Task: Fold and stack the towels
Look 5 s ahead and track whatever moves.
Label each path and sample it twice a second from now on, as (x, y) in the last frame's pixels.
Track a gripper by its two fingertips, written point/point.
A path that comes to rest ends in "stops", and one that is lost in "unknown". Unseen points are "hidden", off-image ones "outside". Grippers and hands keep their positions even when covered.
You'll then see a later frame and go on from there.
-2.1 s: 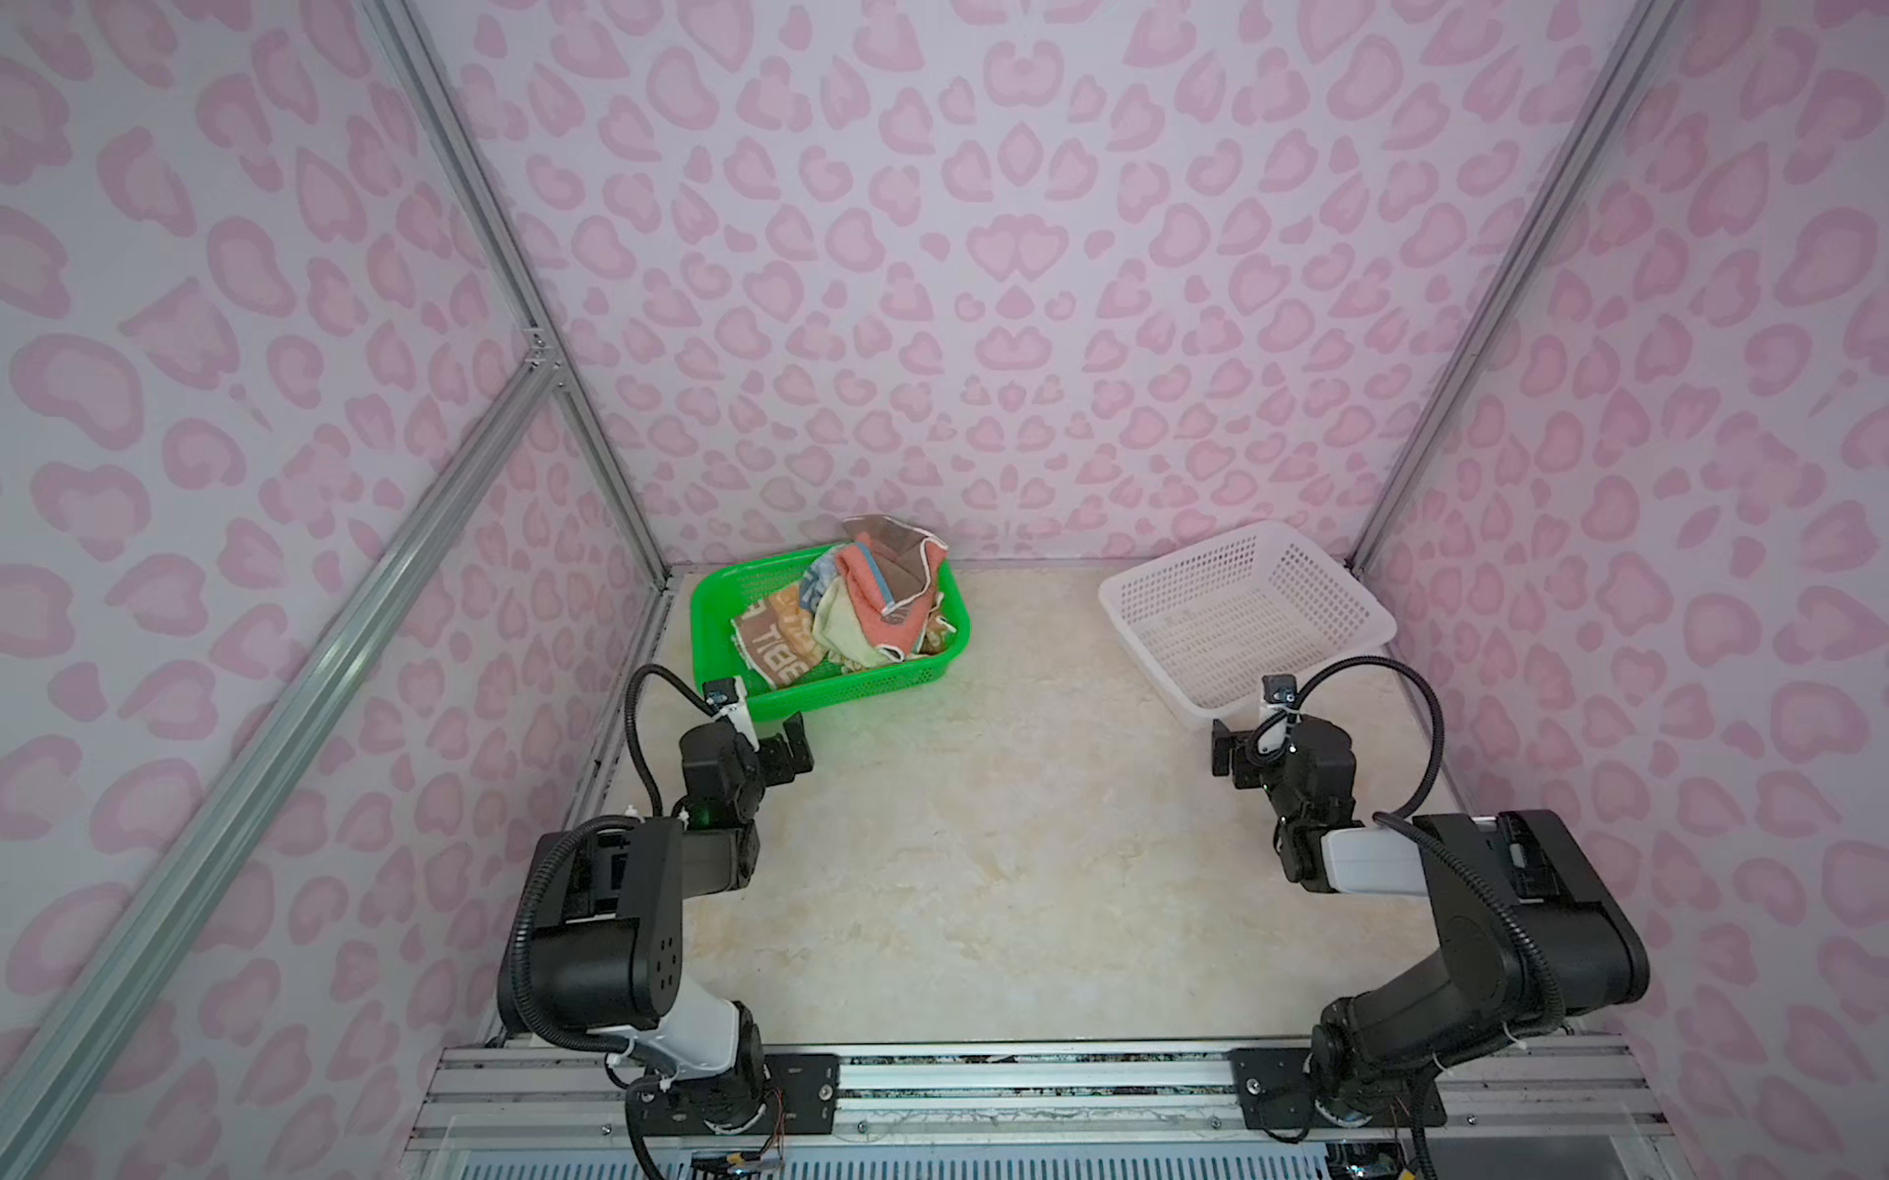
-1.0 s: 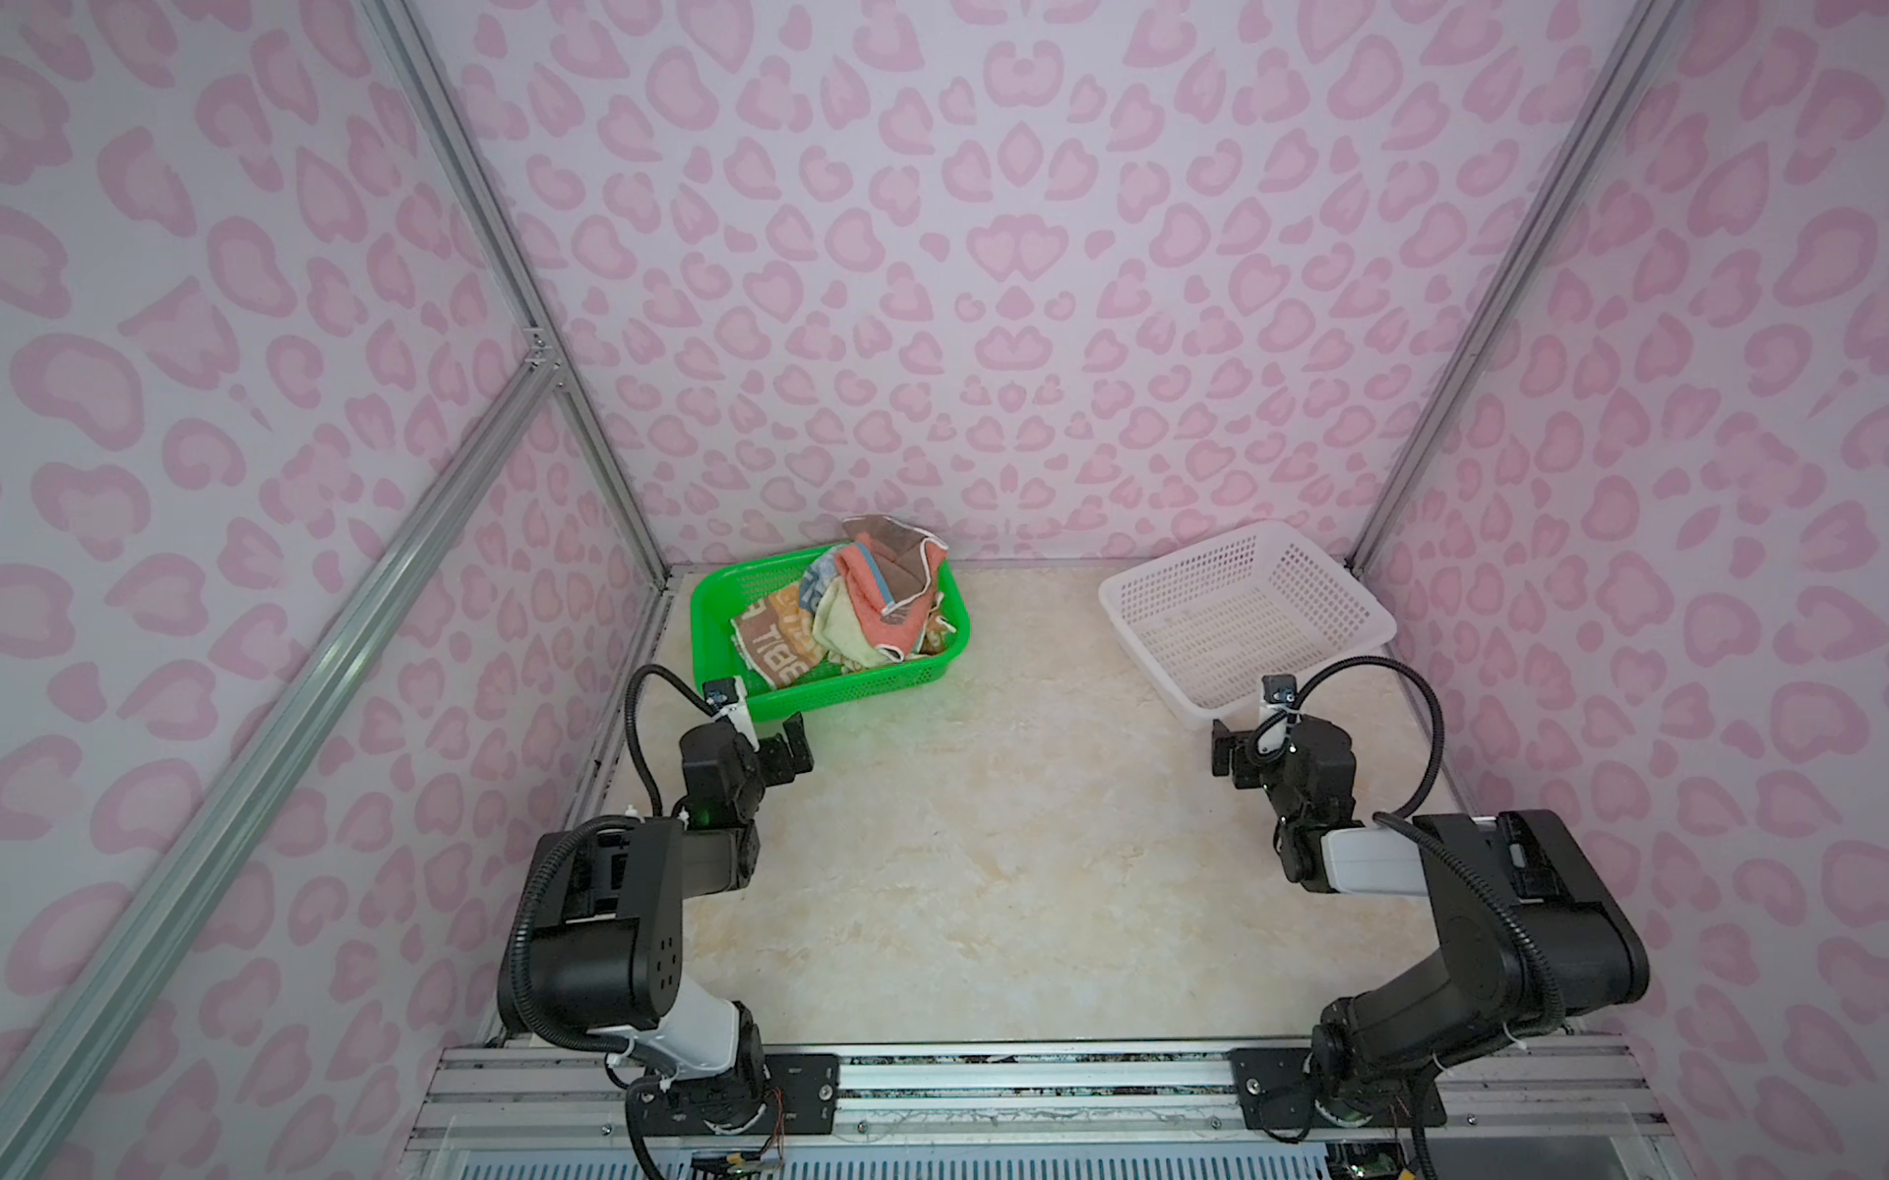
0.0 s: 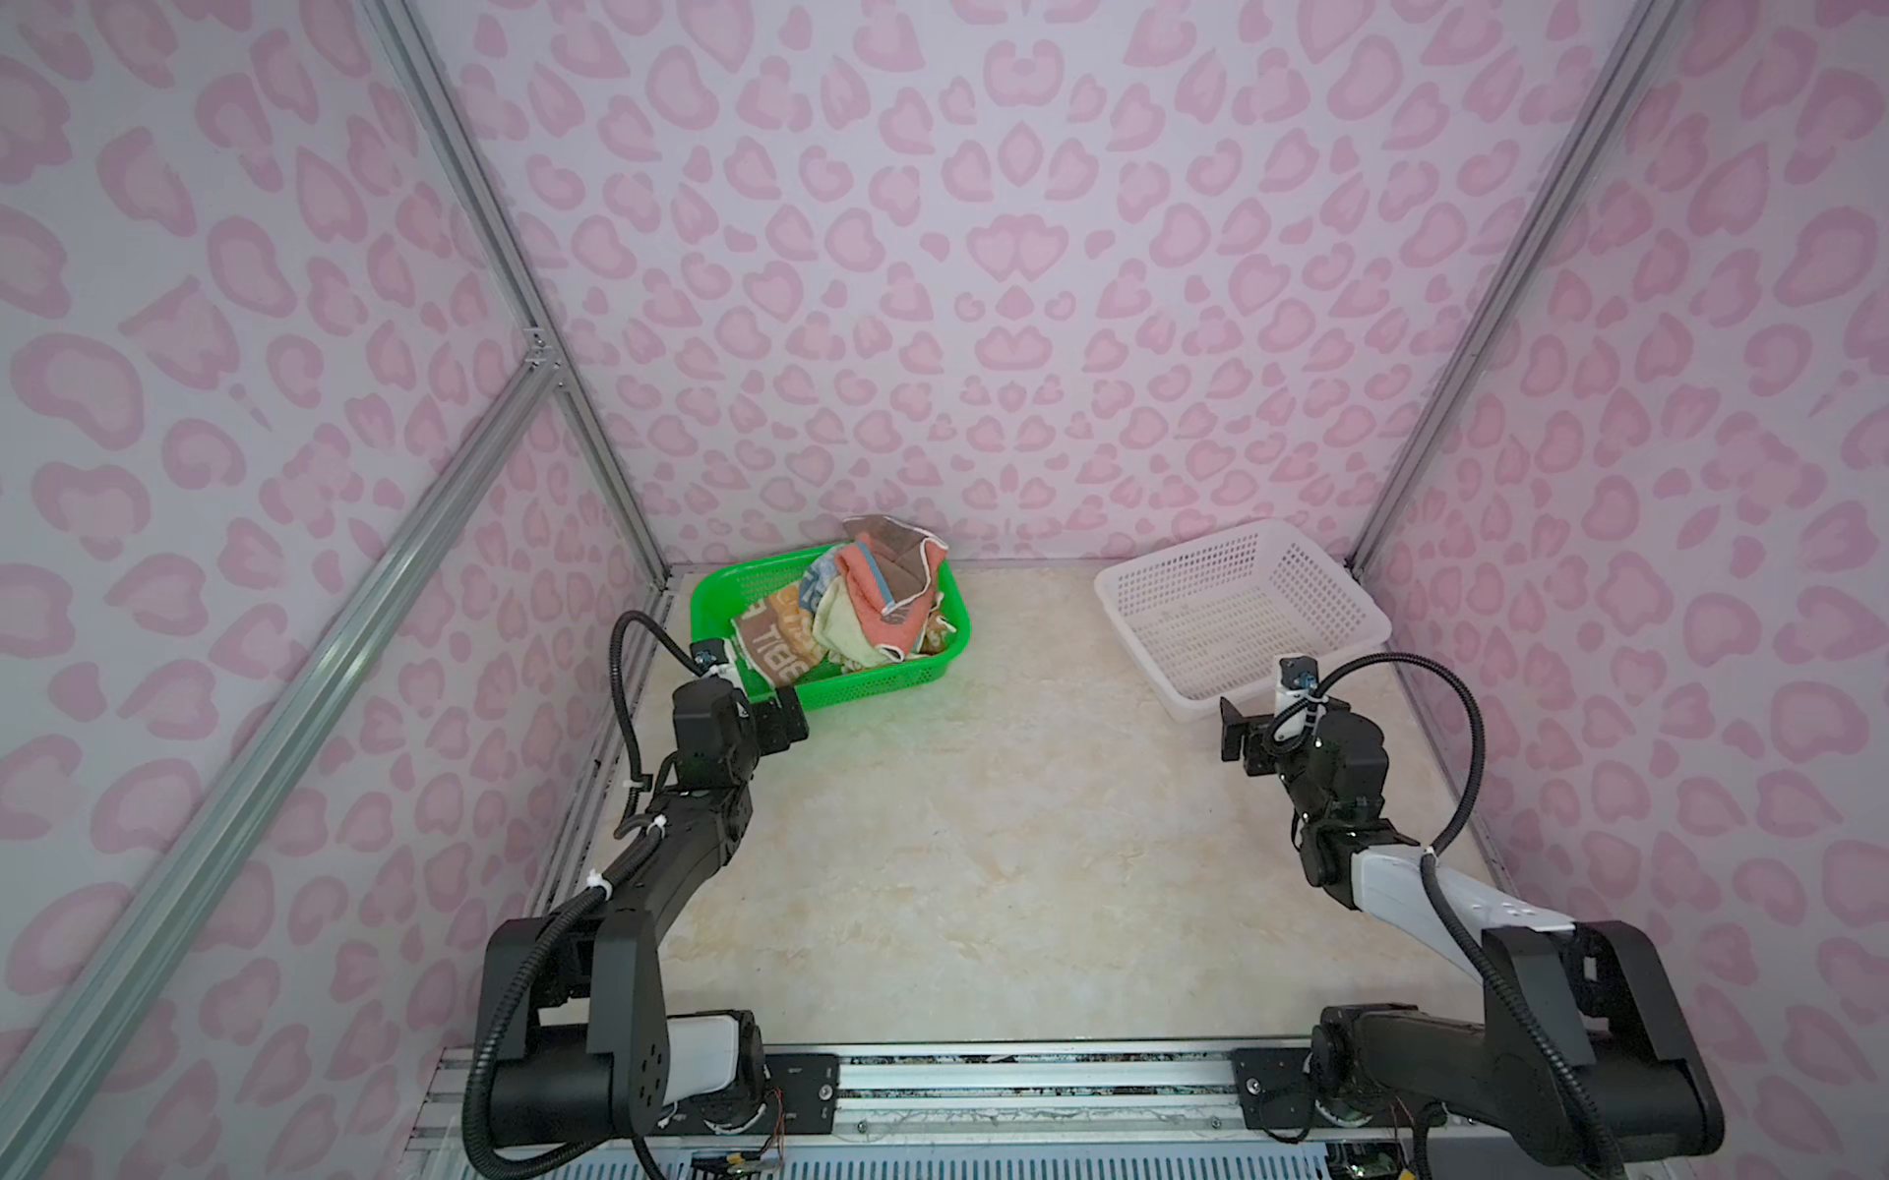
orange and brown bear towel: (891, 581) (891, 581) (891, 581) (892, 581) (894, 581) (894, 586) (897, 587) (900, 587) (933, 613) (982, 678) (1033, 752)
robot's left gripper: (720, 704)/(790, 687) (758, 653)/(827, 627) (819, 614)/(871, 592) (858, 615)/(895, 600) (881, 600)/(885, 599) (876, 591)/(894, 583) (880, 612)/(903, 601) (904, 615)/(906, 614) (929, 559)/(931, 558) (1024, 662)/(1026, 662) (1080, 748)/(1083, 748)
robot's right gripper: (1224, 701)/(1300, 693) (1183, 683)/(1259, 673) (1144, 698)/(1220, 687) (1126, 714)/(1199, 700) (1116, 722)/(1188, 706) (1108, 729)/(1178, 712) (1104, 734)/(1174, 715) (1102, 736)/(1172, 717) (1098, 738)/(1167, 716) (1109, 728)/(1181, 704) (1141, 723)/(1215, 697)

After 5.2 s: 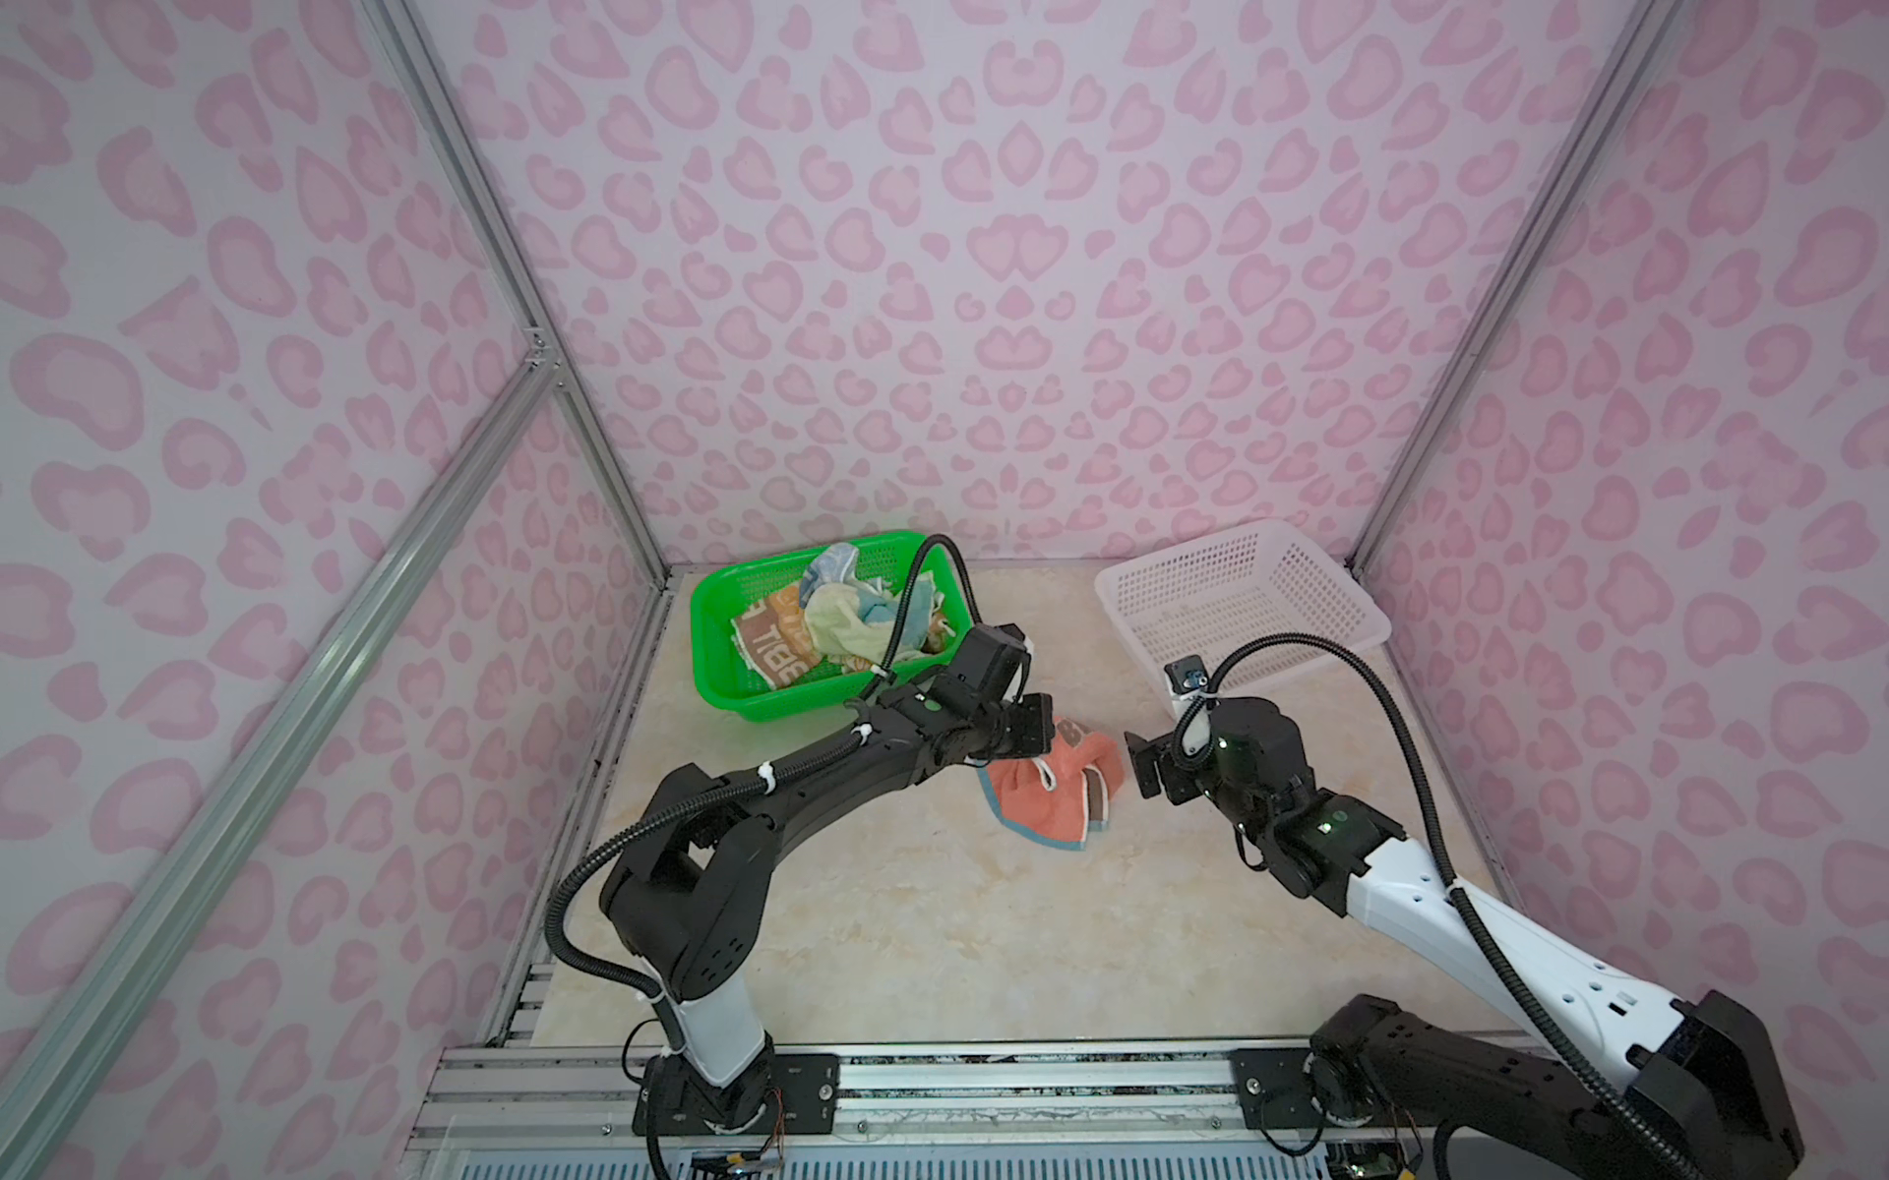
orange and brown bear towel: (1054, 782) (1036, 770) (1033, 770) (1033, 767) (1083, 759) (1136, 767) (1074, 844) stops
robot's left gripper: (1054, 732)/(1056, 732) (955, 747)/(992, 739) (927, 726)/(975, 721) (923, 720)/(972, 715) (918, 716)/(966, 712) (906, 701)/(957, 699) (899, 719)/(949, 723) (902, 728)/(951, 734) (911, 731)/(958, 746) (921, 787)/(952, 827) (946, 812)/(966, 858)
robot's right gripper: (1129, 734)/(1204, 703) (1097, 758)/(1149, 737) (1088, 780)/(1128, 770) (1080, 784)/(1093, 780) (1096, 732)/(1097, 731) (1147, 681)/(1149, 679) (1043, 757)/(1044, 756) (986, 794)/(994, 783) (1021, 761)/(1044, 738) (1095, 776)/(1124, 756) (1116, 788)/(1145, 768)

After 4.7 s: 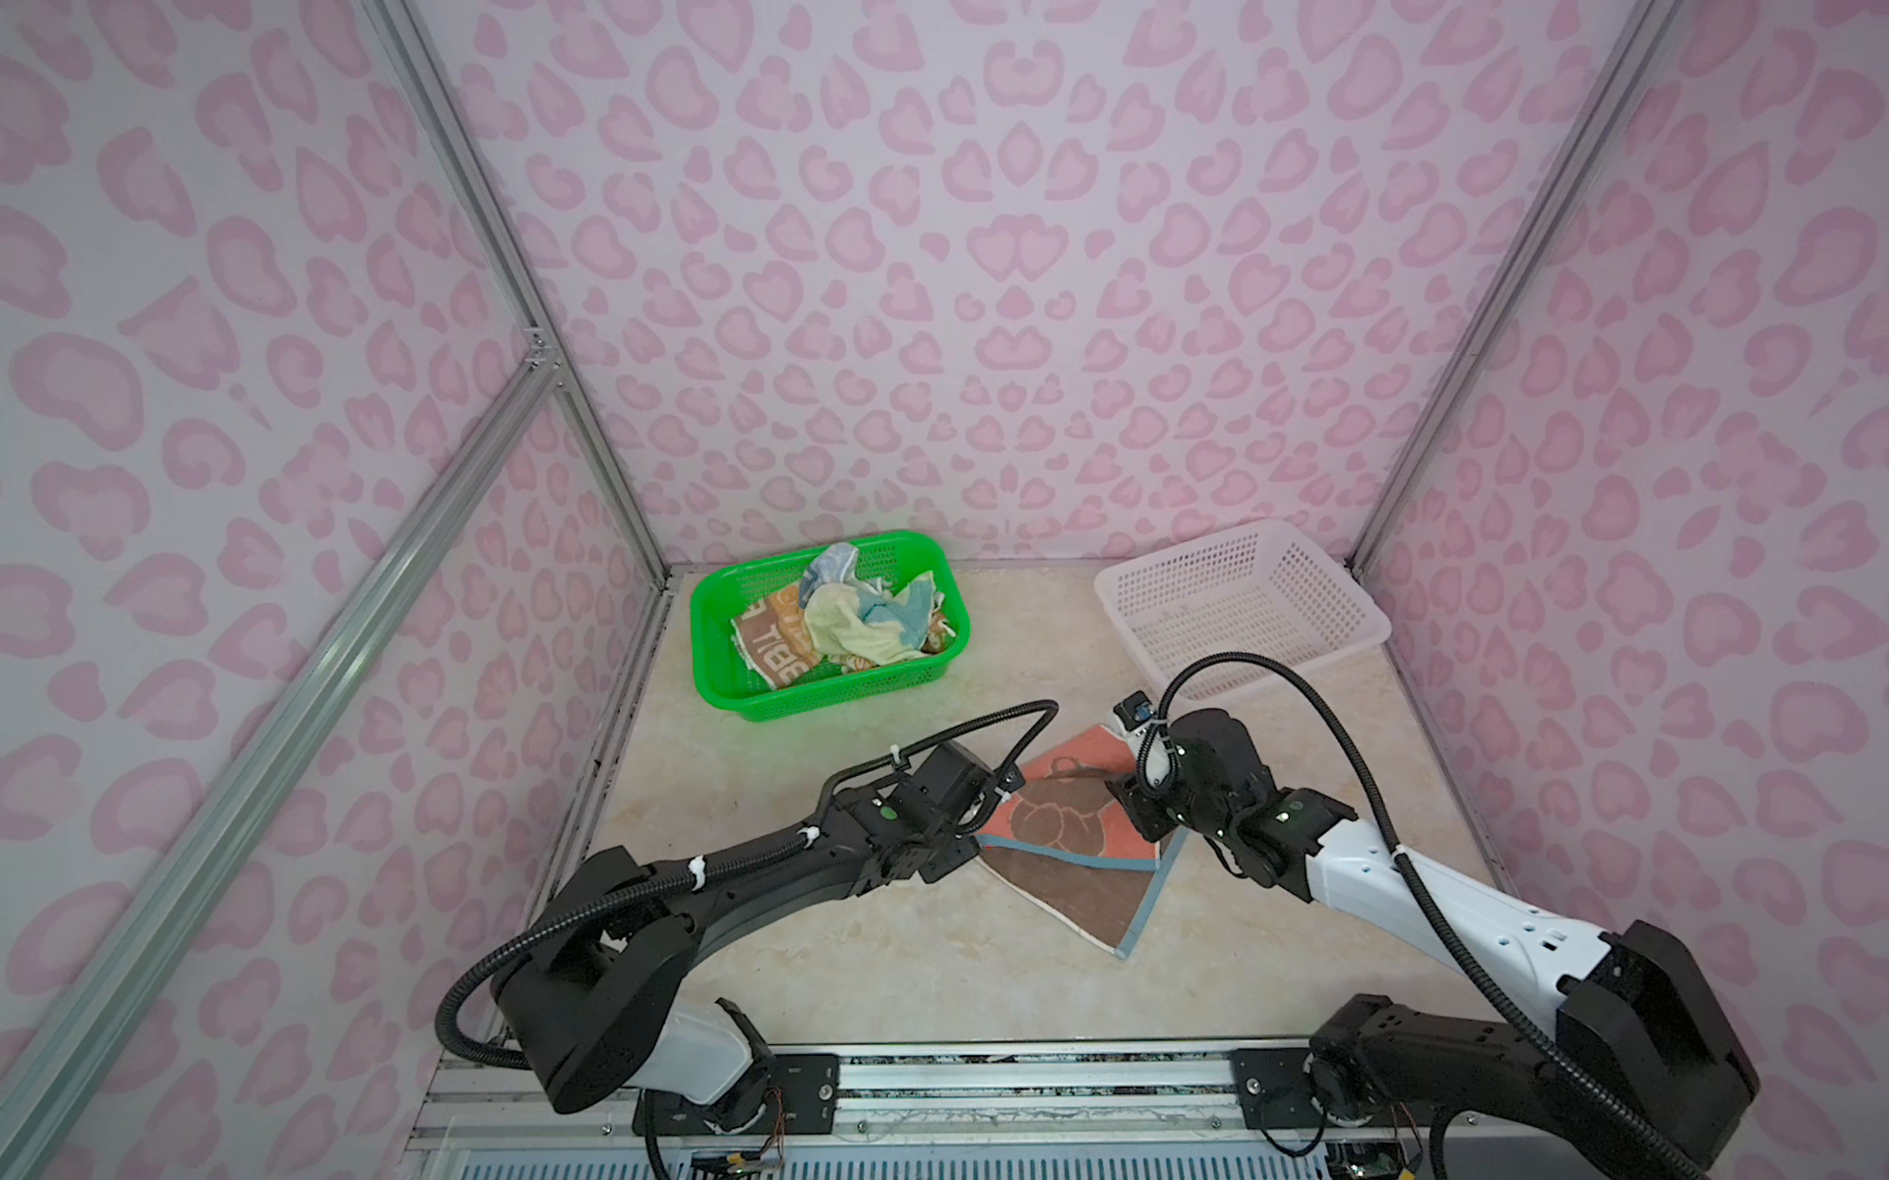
robot's left gripper: (934, 797)/(959, 840) (949, 818)/(967, 865) (958, 814)/(972, 851) (960, 806)/(973, 845) (953, 806)/(967, 846) (962, 809)/(968, 827) (970, 795)/(971, 798) (972, 771)/(974, 774) stops
robot's right gripper: (1106, 783)/(1135, 763) (1119, 789)/(1149, 771) (1125, 792)/(1155, 774) (1123, 795)/(1154, 777) (1122, 794)/(1152, 776) (1122, 791)/(1152, 773) (1130, 781)/(1158, 758) (1130, 820)/(1143, 785) (1116, 858)/(1122, 821) (1102, 866)/(1107, 832) (1121, 838)/(1122, 832)

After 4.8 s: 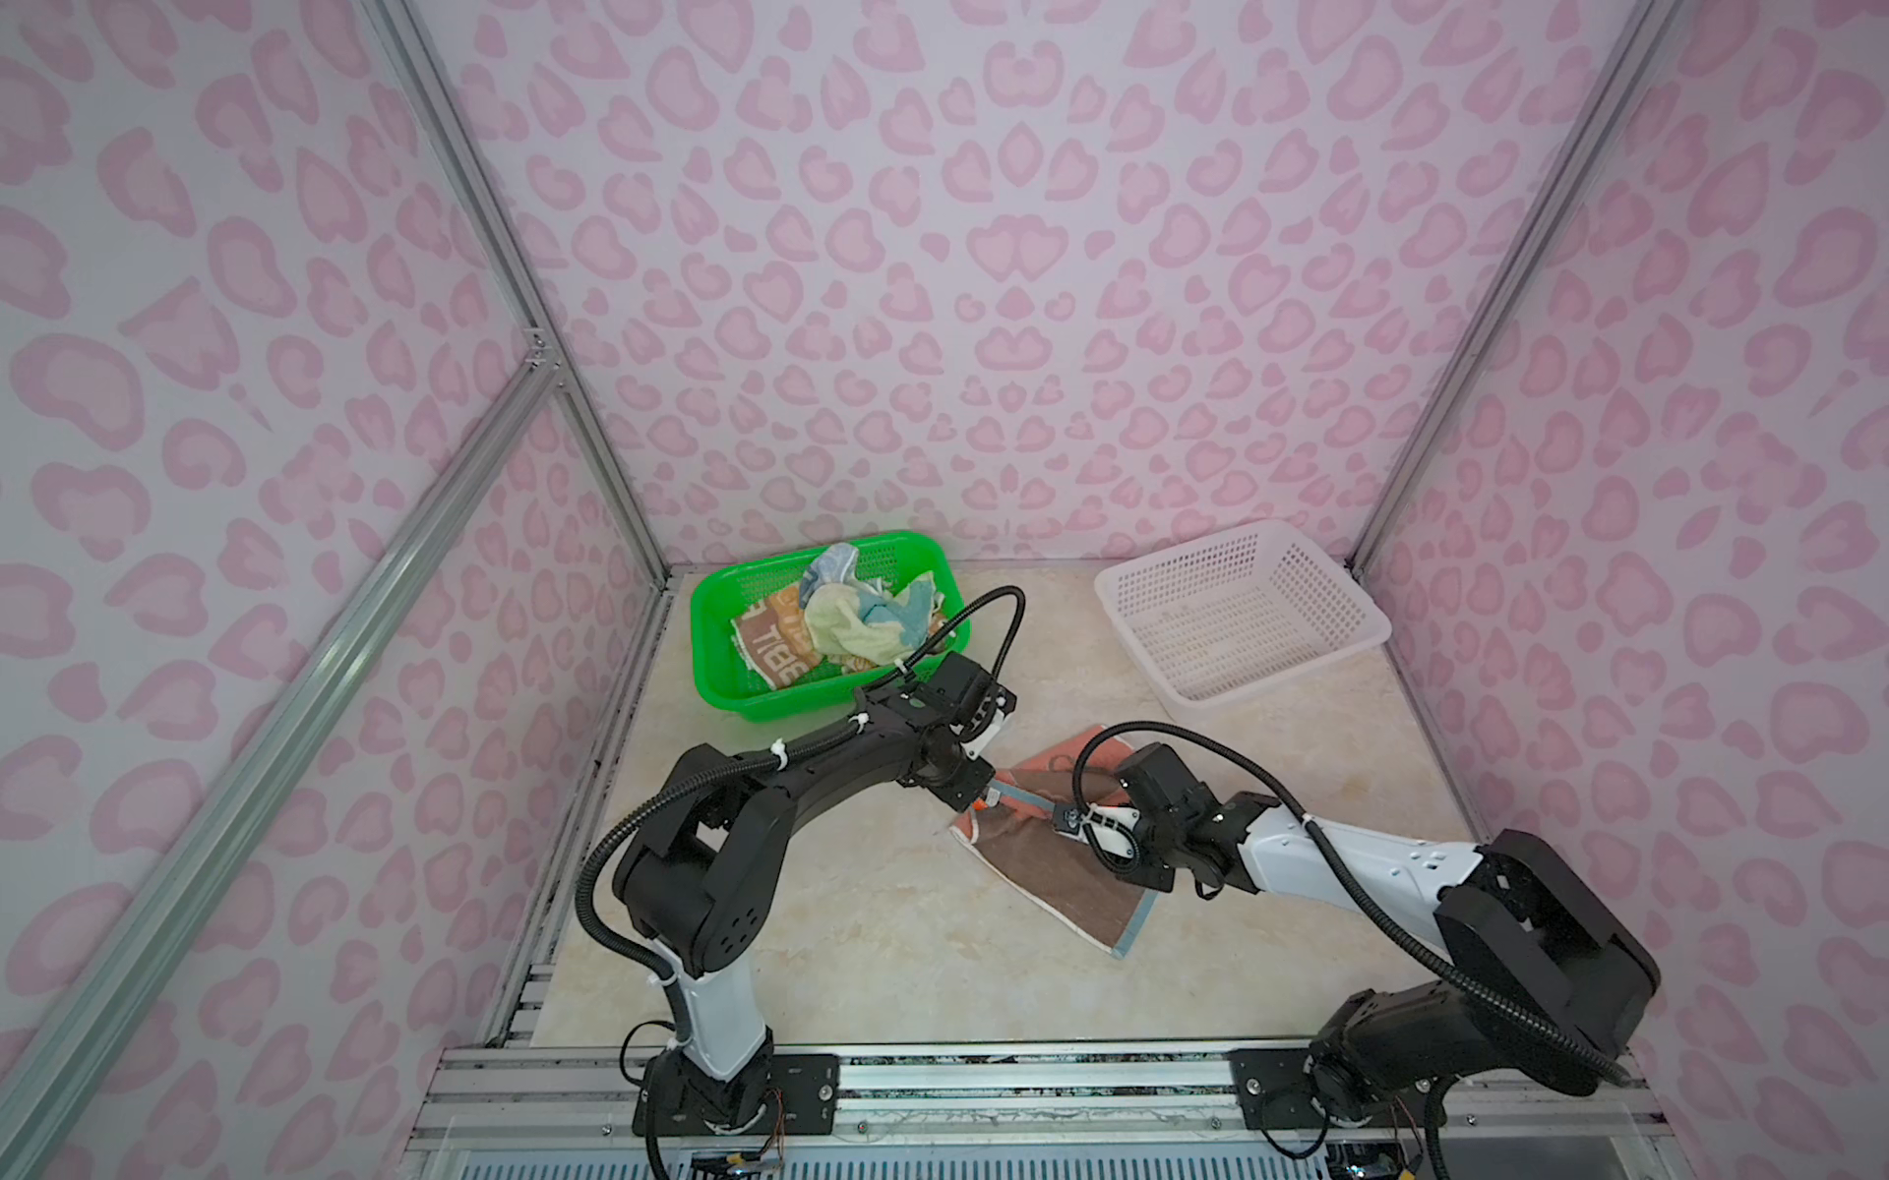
orange and brown bear towel: (1071, 835) (1069, 791) (1066, 746) (1026, 702) (1049, 746) (1025, 782) (1032, 792) (1036, 807) (1036, 828) (1036, 840) (1036, 843)
robot's left gripper: (964, 781)/(966, 784) (969, 754)/(971, 756) (954, 598)/(957, 599) (957, 600)/(961, 602) (931, 624)/(935, 626) (944, 623)/(948, 624) (942, 627)/(946, 628) (938, 664)/(941, 665) (934, 726)/(936, 727) (936, 765)/(939, 766) (935, 815)/(939, 816)
robot's right gripper: (1112, 852)/(1116, 828) (1105, 795)/(1105, 793) (1147, 640)/(1149, 639) (1168, 632)/(1170, 630) (1202, 628)/(1204, 626) (1182, 624)/(1184, 622) (1135, 651)/(1136, 650) (1122, 689)/(1123, 688) (1121, 757)/(1122, 756) (1127, 790)/(1128, 789) (1118, 840)/(1119, 839)

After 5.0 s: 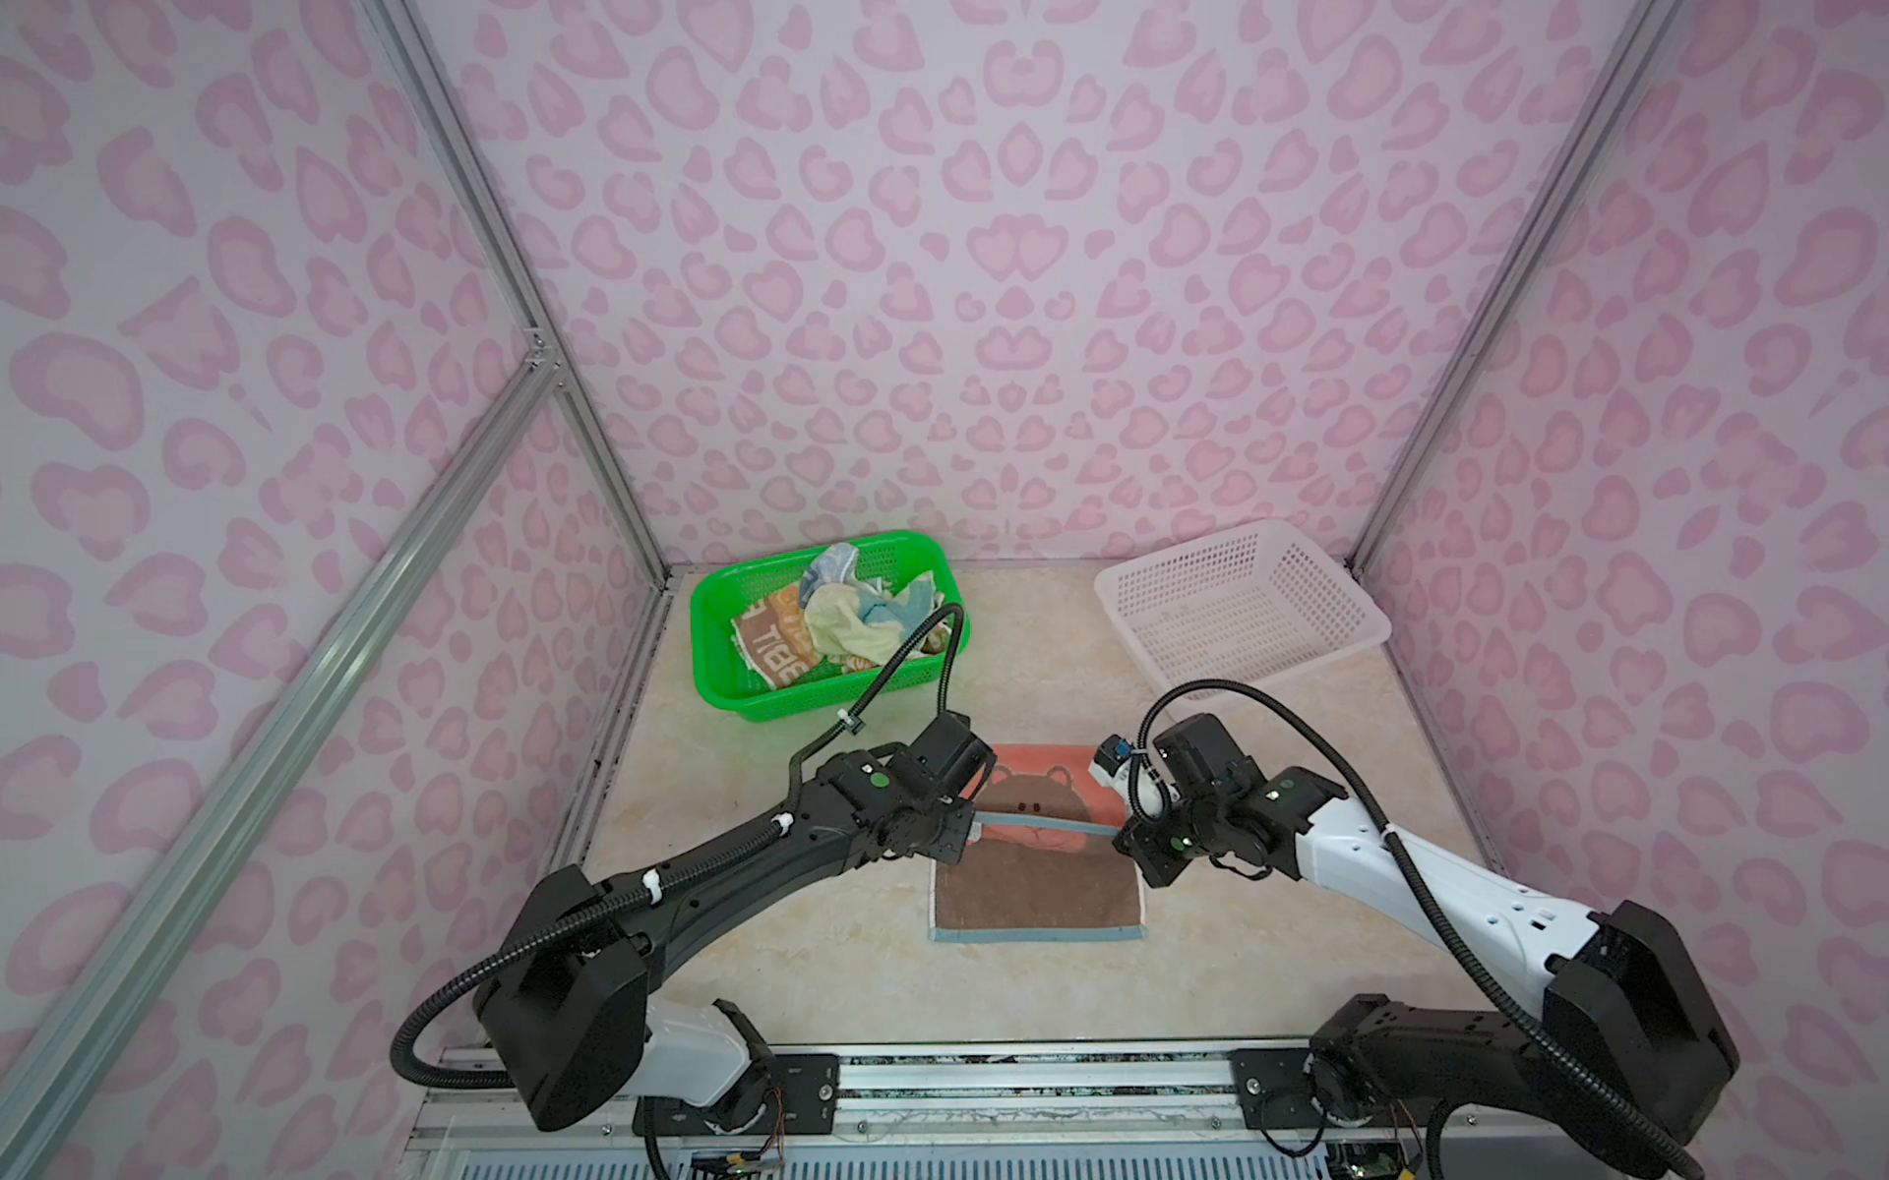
orange and brown bear towel: (1036, 844) (1036, 847) (1036, 850) (1036, 850) (1036, 850) (1036, 850) (1034, 847) (1029, 842) (1032, 845) (1014, 813) (1007, 781)
robot's left gripper: (936, 819)/(939, 820) (937, 865)/(945, 868) (914, 882)/(950, 894) (888, 812)/(963, 827) (902, 739)/(967, 745) (918, 737)/(970, 742) (933, 746)/(964, 749) (955, 739)/(964, 740) (947, 754)/(950, 754) (929, 715)/(932, 716) (921, 691)/(923, 691)
robot's right gripper: (1117, 843)/(1119, 842) (1117, 894)/(1119, 892) (1114, 937)/(1130, 922) (1107, 841)/(1130, 829) (1117, 770)/(1142, 765) (1110, 762)/(1134, 759) (1112, 761)/(1136, 758) (1120, 761)/(1124, 761) (1115, 755)/(1117, 755) (1096, 717)/(1097, 717) (1089, 686)/(1090, 685)

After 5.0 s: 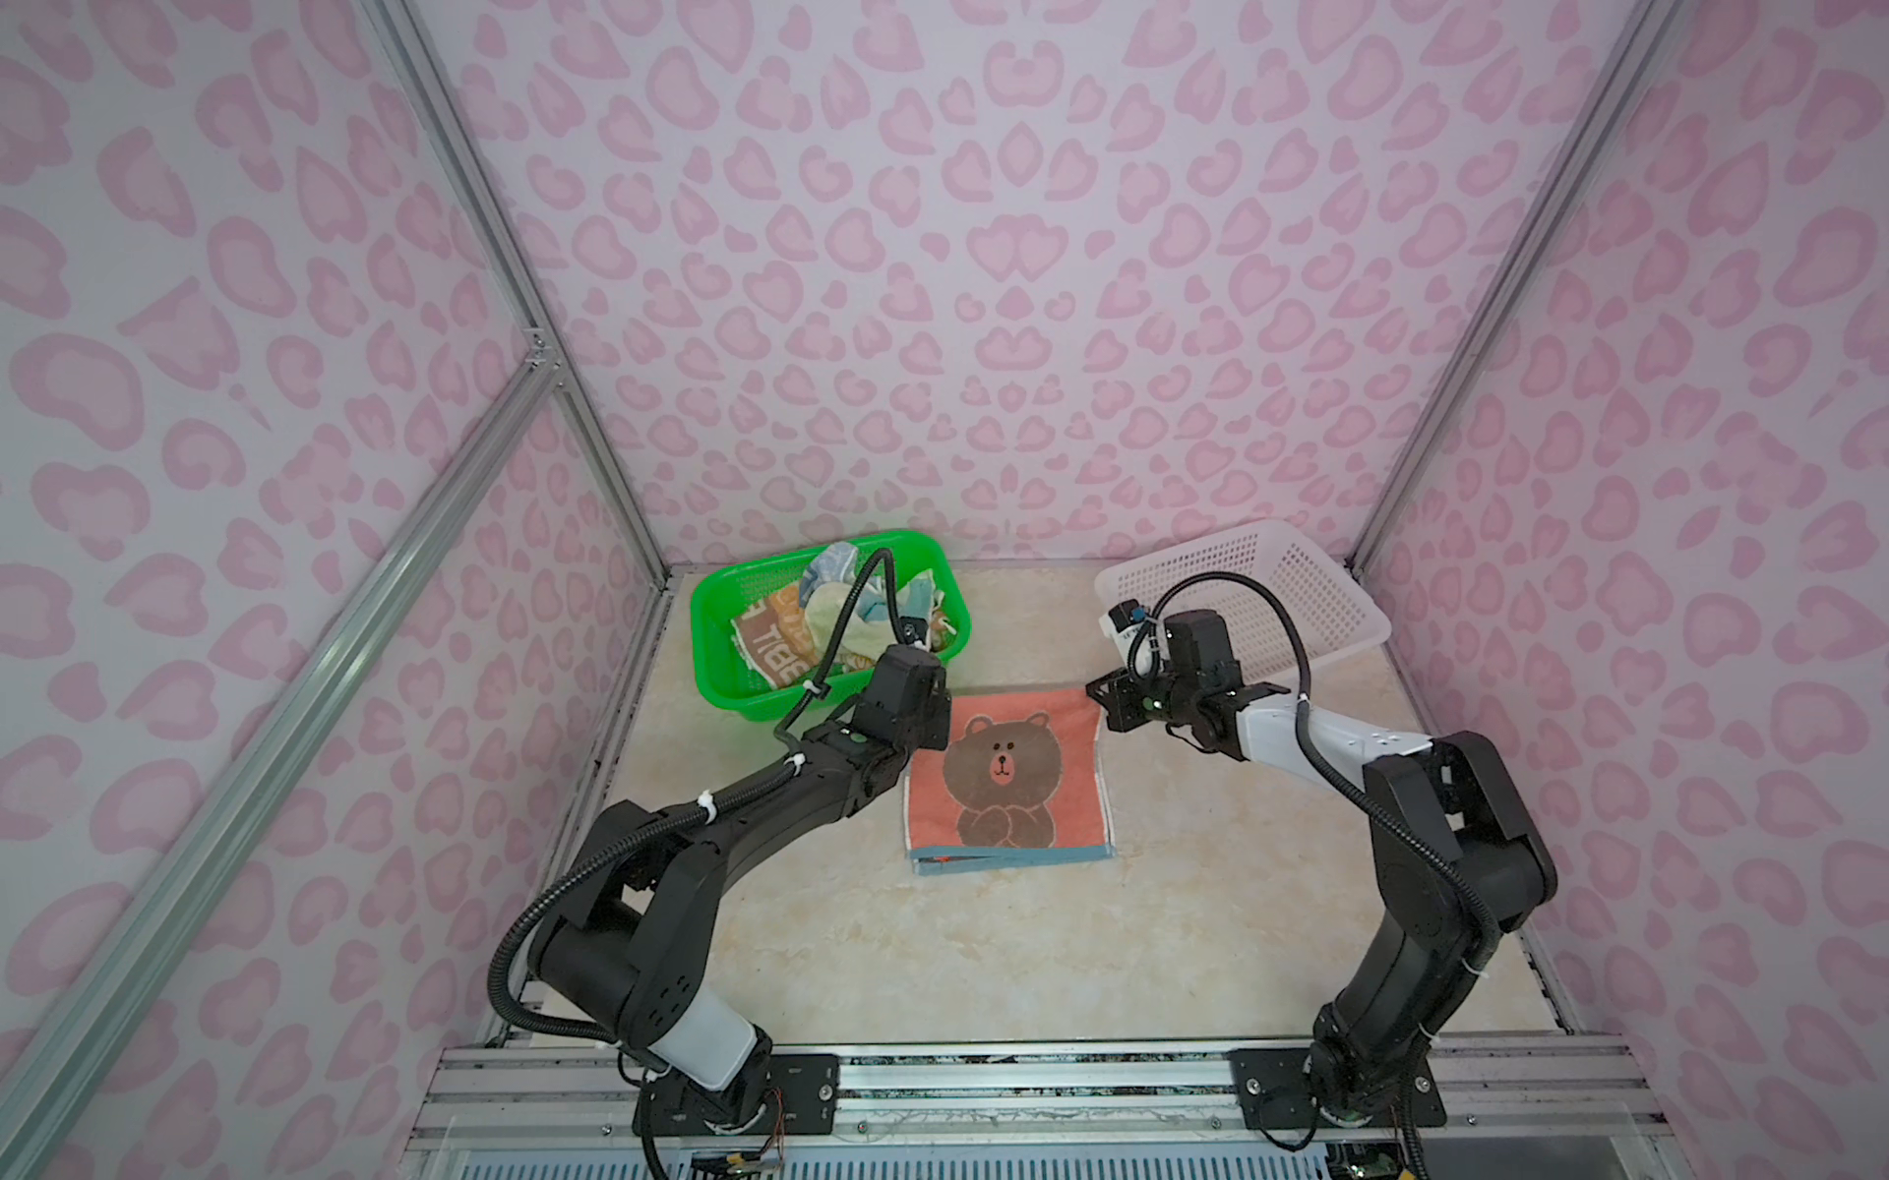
orange and brown bear towel: (1006, 779) (1009, 796) (1015, 816) (1018, 821) (1018, 823) (1018, 823) (1020, 819) (1018, 812) (1036, 763) (1096, 681) (1158, 633)
robot's left gripper: (921, 693)/(923, 694) (928, 740)/(931, 741) (921, 794)/(923, 794) (895, 824)/(955, 834) (893, 784)/(963, 790) (922, 822)/(979, 822) (917, 848)/(973, 848) (918, 845)/(975, 845) (904, 825)/(976, 825) (882, 808)/(956, 807) (874, 811)/(950, 810)
robot's right gripper: (1088, 688)/(1090, 688) (1091, 731)/(1093, 731) (1101, 801)/(1102, 801) (1096, 832)/(1120, 822) (1109, 806)/(1138, 801) (1110, 826)/(1138, 826) (1084, 824)/(1108, 824) (1062, 807)/(1063, 807) (1076, 726)/(1078, 726) (1126, 622)/(1128, 621) (1207, 579)/(1209, 578)

